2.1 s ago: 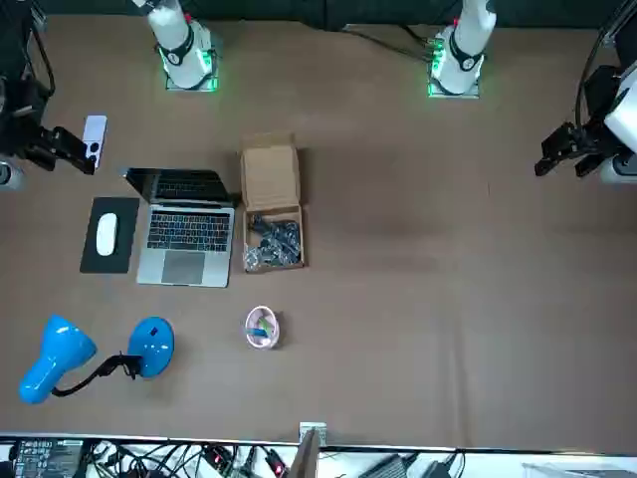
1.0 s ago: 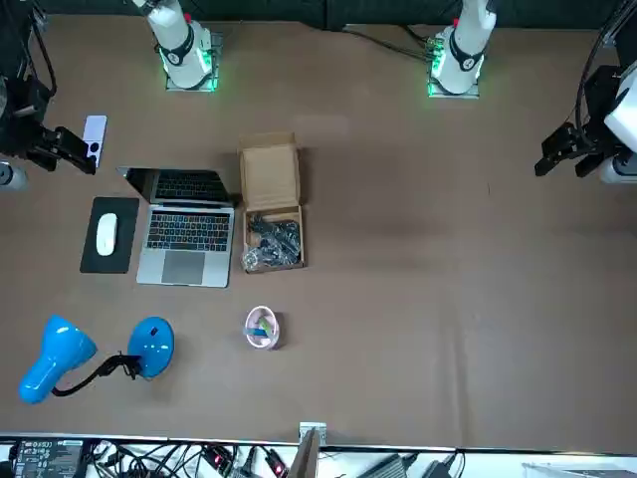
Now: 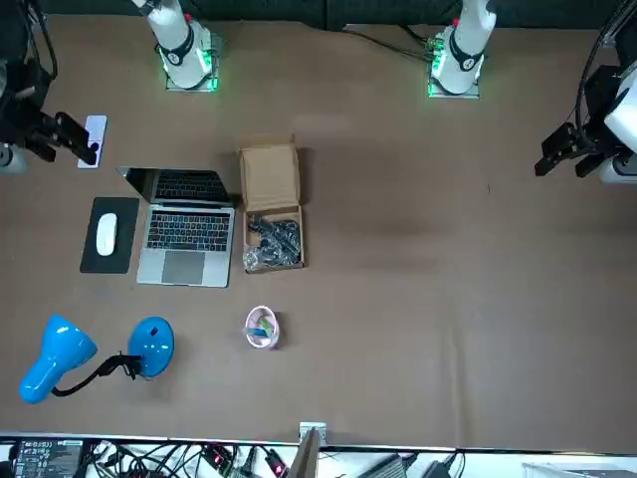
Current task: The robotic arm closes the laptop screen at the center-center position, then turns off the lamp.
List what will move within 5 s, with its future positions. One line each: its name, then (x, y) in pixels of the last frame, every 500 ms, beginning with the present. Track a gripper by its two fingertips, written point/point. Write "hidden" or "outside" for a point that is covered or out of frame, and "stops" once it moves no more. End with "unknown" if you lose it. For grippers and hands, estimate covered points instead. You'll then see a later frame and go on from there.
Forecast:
silver laptop: (182, 227) (182, 227) (182, 227) (182, 227) (182, 227) (182, 227) (182, 227) (182, 228) (184, 234) (185, 241) (186, 245)
left gripper: (52, 160)/(94, 163) (69, 115)/(110, 116) (105, 84)/(142, 85) (124, 101)/(150, 102) (143, 118)/(158, 119) (158, 141)/(164, 141) (161, 153)/(167, 153) (160, 168)/(166, 168) (163, 194)/(169, 194) (166, 221)/(172, 221) (169, 242)/(175, 242)

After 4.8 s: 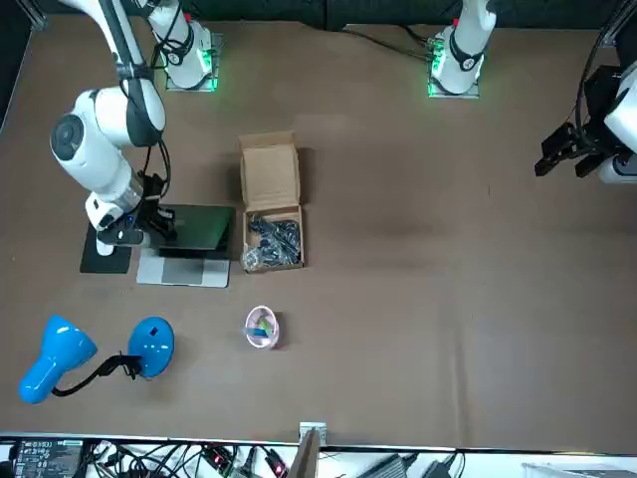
left gripper: (168, 239)/(174, 239) (170, 249)/(176, 248) (172, 258)/(178, 258) (169, 263)/(175, 262) (155, 258)/(161, 258) (161, 257)/(167, 256) (164, 264)/(170, 263) (161, 280)/(166, 281) (160, 295)/(164, 296) (159, 309)/(163, 310) (160, 323)/(165, 325)

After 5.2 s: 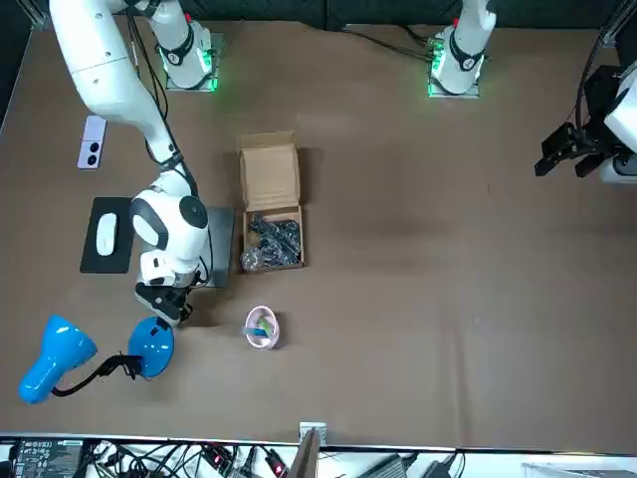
left gripper: (160, 328)/(165, 330) (155, 332)/(160, 333) (153, 334)/(158, 336) (154, 335)/(159, 337) (154, 335)/(159, 337) (154, 336)/(159, 338) stops

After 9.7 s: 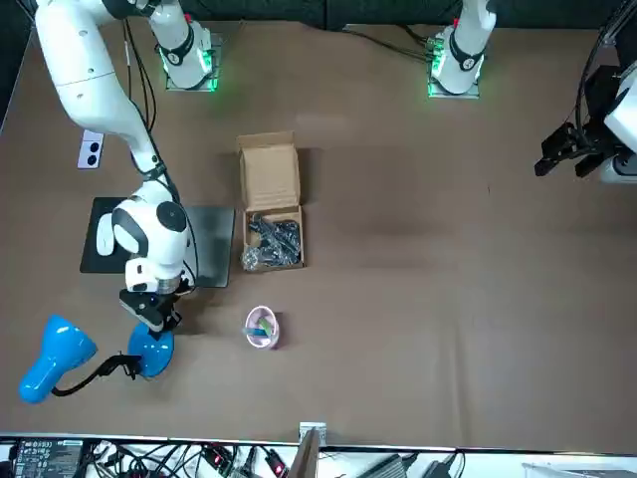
left gripper: (151, 338)/(156, 340) (151, 338)/(156, 340) (151, 338)/(156, 340) (150, 341)/(155, 343) (150, 342)/(155, 344) (149, 343)/(154, 345) (149, 344)/(154, 346) (148, 345)/(153, 347) (147, 345)/(152, 347) (144, 348)/(149, 350) (142, 351)/(147, 353)

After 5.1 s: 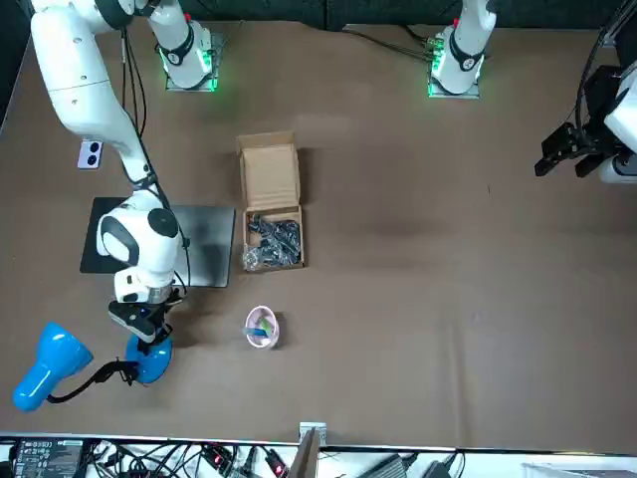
left gripper: (141, 352)/(146, 354) (148, 343)/(153, 345) (154, 335)/(159, 337) (162, 325)/(167, 327) (171, 296)/(180, 296) (151, 250)/(180, 252) (116, 211)/(152, 213) (78, 173)/(119, 176) (53, 167)/(95, 170) (56, 168)/(97, 172) (60, 171)/(99, 175)

